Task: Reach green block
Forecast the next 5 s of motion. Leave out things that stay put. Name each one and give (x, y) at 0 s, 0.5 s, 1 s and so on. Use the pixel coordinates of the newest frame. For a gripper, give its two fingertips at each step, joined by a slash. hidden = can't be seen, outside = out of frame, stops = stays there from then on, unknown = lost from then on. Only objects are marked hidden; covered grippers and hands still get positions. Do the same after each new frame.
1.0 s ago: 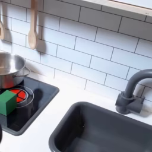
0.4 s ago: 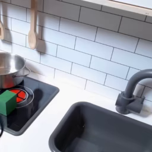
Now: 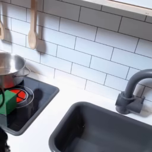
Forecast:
black robot gripper: outside outside outside (0, 104)/(0, 99) (2, 98)/(0, 94) (5, 95)/(0, 90) (7, 94)/(0, 89) (9, 94)/(0, 90) (11, 97)/(0, 92) (14, 101)/(0, 95) (15, 107)/(0, 100)

